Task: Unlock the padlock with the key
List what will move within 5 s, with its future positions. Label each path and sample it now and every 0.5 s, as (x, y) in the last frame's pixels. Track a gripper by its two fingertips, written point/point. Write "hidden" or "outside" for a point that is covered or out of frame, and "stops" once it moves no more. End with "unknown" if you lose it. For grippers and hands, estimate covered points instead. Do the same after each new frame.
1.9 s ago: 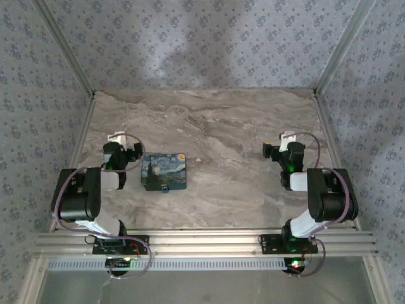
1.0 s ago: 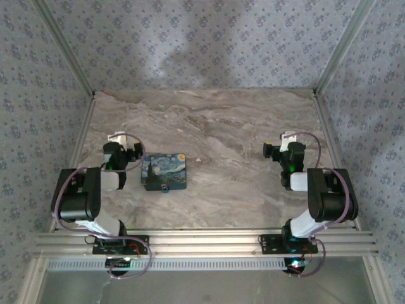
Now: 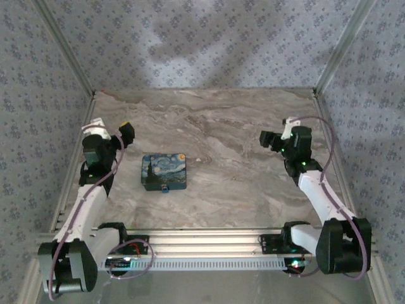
small silver key: (235, 177) (235, 177) (235, 177) (235, 177) (235, 177) (233, 171) (228, 153) (224, 139) (221, 139) (220, 138) (215, 135)
robot's left gripper: (106, 131)/(127, 123) (144, 144)/(160, 137) (147, 145)/(163, 138) (146, 145)/(163, 138) (146, 146)/(163, 138) (148, 145)/(164, 138) (178, 136)/(190, 132) (205, 136)/(215, 134) (217, 137)/(222, 136) (218, 136)/(219, 136) (210, 131)/(210, 131)
robot's right gripper: (264, 132)/(284, 134) (232, 171)/(245, 169) (231, 177)/(239, 174) (233, 178)/(238, 176) (235, 177)/(236, 177) (234, 176)/(234, 176) (230, 151)/(230, 151) (226, 141)/(226, 141) (222, 140)/(222, 140) (221, 140)/(221, 140) (228, 136)/(233, 138)

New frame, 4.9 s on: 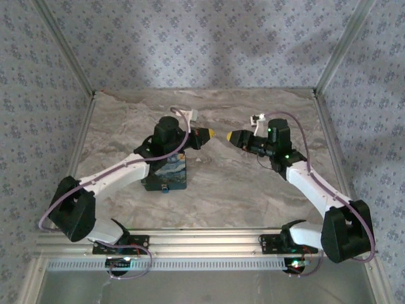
small silver key: (215, 134) (216, 142) (216, 144) (216, 146) (216, 146) (215, 147) (215, 145) (219, 144) (223, 144) (228, 143) (229, 145)
small blue padlock: (165, 189) (165, 189) (165, 189) (165, 189) (165, 189) (165, 189) (165, 189) (166, 186) (168, 183) (169, 181) (177, 168)
Starry Night tin box: (164, 172) (164, 172) (164, 172) (164, 172) (164, 172) (164, 172) (164, 172) (166, 169) (169, 167) (171, 164) (184, 153)
robot's left gripper: (212, 132)/(212, 132) (213, 140)/(213, 140) (214, 143)/(214, 143) (214, 143)/(214, 143) (214, 144)/(214, 144) (214, 145)/(214, 145) (208, 138)/(213, 142) (166, 141)/(181, 140) (155, 158)/(174, 157) (166, 150)/(183, 150) (187, 134)/(202, 135)
robot's right gripper: (227, 136)/(232, 138) (221, 144)/(223, 142) (216, 148)/(218, 144) (214, 151)/(215, 148) (214, 150)/(215, 148) (215, 150)/(215, 150) (216, 149)/(216, 149) (225, 144)/(225, 144) (230, 144)/(230, 144) (231, 145)/(231, 145) (232, 148)/(232, 148)

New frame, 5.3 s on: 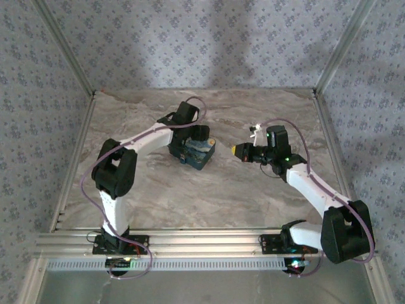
small silver key: (230, 147) (217, 145) (203, 138) (202, 137) (202, 137) (202, 137) (202, 137) (204, 138) (209, 141) (216, 151) (214, 163)
robot's left gripper: (190, 132)/(205, 133) (162, 137)/(180, 138) (162, 157)/(176, 158) (174, 162)/(183, 163) (179, 161)/(187, 163) (182, 161)/(189, 163) (184, 162)/(189, 164) (185, 162)/(189, 163) (190, 162)/(193, 162) (198, 160)/(201, 160) (202, 159)/(205, 158)
robot's right gripper: (233, 150)/(233, 150) (219, 150)/(219, 150) (206, 141)/(206, 141) (205, 142)/(205, 142) (205, 142)/(205, 142) (205, 142)/(205, 142) (205, 142)/(205, 142) (206, 141)/(206, 141) (213, 143)/(213, 143) (219, 156)/(219, 156) (217, 168)/(217, 168)

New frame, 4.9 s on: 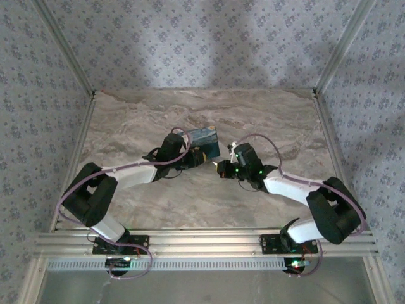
robot's right gripper: (218, 167)/(218, 167) (214, 167)/(214, 167) (211, 167)/(211, 167) (210, 166)/(210, 166) (208, 163)/(208, 163) (213, 168)/(213, 168) (212, 166)/(212, 166) stops

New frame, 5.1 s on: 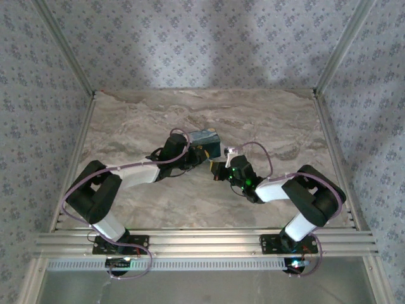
robot's right gripper: (212, 164)/(212, 164) (211, 163)/(211, 163) (209, 160)/(209, 160) (207, 155)/(207, 155) (208, 158)/(209, 158) (212, 161)/(216, 159) (215, 161)/(220, 160) (211, 161)/(215, 161) (209, 160)/(212, 159) (208, 160)/(210, 159) (209, 159)/(209, 159)

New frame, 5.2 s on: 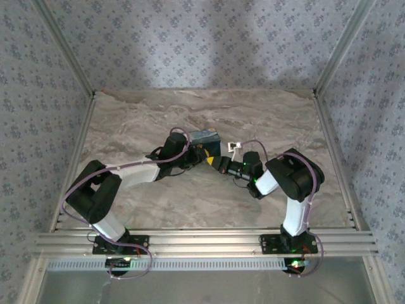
robot's left gripper: (205, 157)/(207, 155) (204, 156)/(207, 154) (203, 153)/(205, 151) (203, 153)/(205, 151) (204, 155)/(206, 153) (203, 156)/(207, 153) (198, 155)/(204, 151) (196, 155)/(203, 150) (199, 159)/(205, 153) (201, 164)/(207, 159) (204, 162)/(206, 160)

